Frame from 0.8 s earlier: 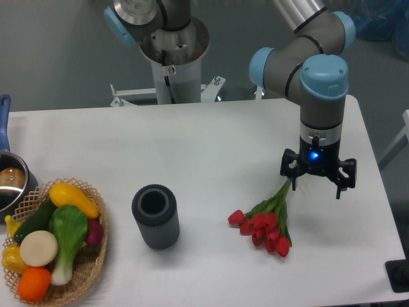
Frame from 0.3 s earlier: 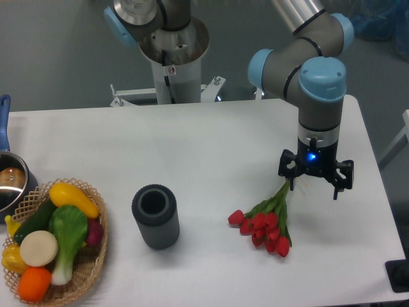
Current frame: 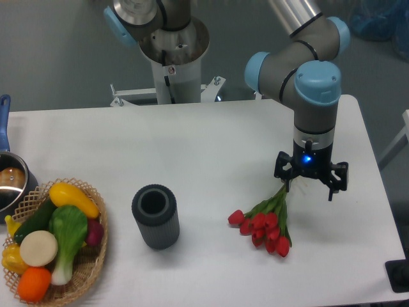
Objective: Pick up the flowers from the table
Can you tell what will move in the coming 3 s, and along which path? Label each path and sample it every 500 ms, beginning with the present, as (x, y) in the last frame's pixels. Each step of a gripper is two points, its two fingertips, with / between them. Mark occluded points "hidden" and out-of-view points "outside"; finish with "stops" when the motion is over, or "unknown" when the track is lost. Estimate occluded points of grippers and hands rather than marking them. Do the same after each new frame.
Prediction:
gripper: (329, 197)/(290, 189) (317, 193)/(283, 180) (295, 191)/(265, 175) (296, 196)/(267, 179) (293, 200)/(273, 188) (287, 196)/(281, 193) (292, 199)/(287, 197)

